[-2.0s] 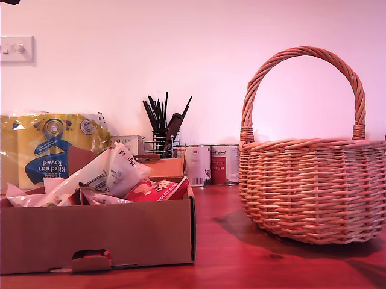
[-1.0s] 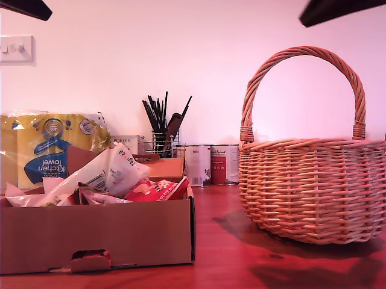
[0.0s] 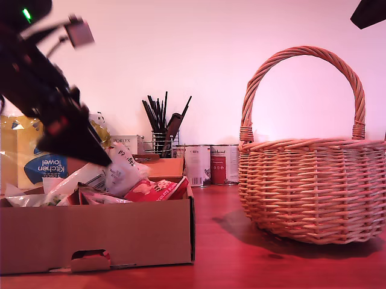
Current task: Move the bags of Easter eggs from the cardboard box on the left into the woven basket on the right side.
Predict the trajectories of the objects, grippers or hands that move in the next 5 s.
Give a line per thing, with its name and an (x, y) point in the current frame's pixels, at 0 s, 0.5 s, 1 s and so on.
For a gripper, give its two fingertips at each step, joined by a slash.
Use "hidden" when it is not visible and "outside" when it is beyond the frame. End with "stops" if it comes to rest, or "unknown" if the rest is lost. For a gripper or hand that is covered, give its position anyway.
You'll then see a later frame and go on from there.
white candy bag with barcode: (101, 179) (101, 181) (101, 178) (126, 99) (217, 49) (300, 46) (313, 79) hidden hidden hidden hidden
left gripper: (107, 166)/(112, 162) (115, 203)/(104, 181) (106, 194)/(109, 188) (130, 112)/(134, 106) (227, 50)/(230, 42) (313, 45)/(320, 23) (322, 83)/(334, 58) (311, 88)/(318, 73) (303, 66)/(300, 60) (177, 87)/(178, 83) (64, 122)/(68, 118)
right gripper: (360, 29)/(350, 20) (362, 31)/(353, 21) (365, 33)/(355, 23) (367, 34)/(357, 25) outside outside outside outside outside outside outside

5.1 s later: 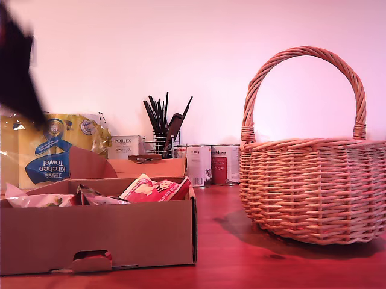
white candy bag with green motif: (68, 206) (68, 206) (68, 206) (68, 208) (68, 214) hidden hidden hidden hidden (117, 107) (233, 25)
red Maltesers bag: (150, 197) (150, 197) (150, 197) (150, 197) (150, 197) (150, 197) (150, 197) (145, 198) (140, 199) (136, 200) (136, 200)
left gripper: (42, 129)/(47, 125) (51, 159)/(52, 143) (83, 160)/(67, 157) (95, 202)/(67, 201) (96, 222)/(67, 217) (96, 235)/(73, 229) (98, 232)/(82, 228) (103, 191)/(87, 186) (108, 149)/(92, 145) (135, 97)/(119, 96) (247, 3)/(232, 18)

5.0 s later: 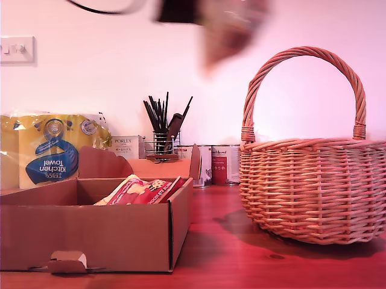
white candy bag with green motif: (233, 25) (300, 53) (309, 70) (304, 82) (299, 99) hidden hidden hidden hidden hidden hidden
woven wicker basket: (312, 172) (312, 172) (308, 172) (305, 172) stops
left gripper: (247, 3)/(232, 18) (318, 41)/(300, 52) (327, 66)/(309, 70) (321, 78)/(305, 80) (316, 92)/(300, 94) (314, 97)/(300, 97) (314, 100)/(302, 98) (313, 103)/(304, 99) (281, 54)/(277, 51) (157, 53)/(160, 49) (132, 81)/(136, 77)

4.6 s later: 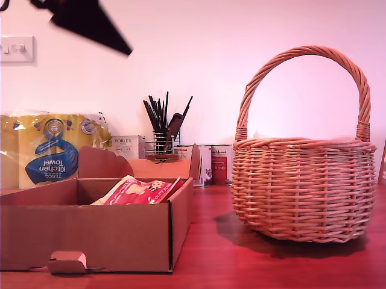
red Maltesers bag: (134, 201) (134, 201) (134, 201) (134, 201) (134, 201) (134, 201) (134, 201) (130, 205) (126, 208) (123, 210) (117, 199)
left gripper: (128, 55)/(132, 51) (133, 87)/(137, 84) (138, 119)/(143, 116) (141, 145)/(149, 142) (137, 148)/(158, 141) (130, 150)/(158, 141) (126, 178)/(154, 169) (116, 204)/(149, 193) (110, 211)/(138, 201) (111, 216)/(127, 206) (115, 201)/(124, 193)

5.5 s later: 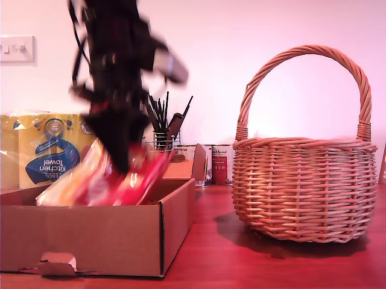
red Maltesers bag: (109, 181) (130, 146) (151, 111) (250, 78) (296, 106) (300, 117) (301, 121) (302, 122) (302, 122) (302, 122) (304, 131)
left gripper: (122, 173)/(128, 169) (145, 135)/(149, 131) (167, 97)/(171, 93) (259, 61)/(262, 57) (308, 95)/(311, 91) (310, 109)/(314, 105) (314, 110)/(307, 106) (317, 104)/(296, 102) (309, 96)/(291, 96) (302, 87)/(285, 89) (301, 99)/(297, 100)

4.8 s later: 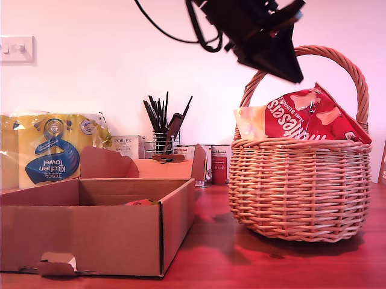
red Maltesers bag: (302, 122) (308, 144) (311, 153) stops
left gripper: (300, 82)/(296, 82) (303, 125)/(299, 125) (276, 127)/(274, 126) (229, 101)/(229, 99) (183, 76)/(185, 73) (166, 130)/(171, 122) (150, 185)/(157, 171) (134, 240)/(144, 220) (145, 232)/(152, 216) (148, 223)/(152, 215) (139, 231)/(142, 225)

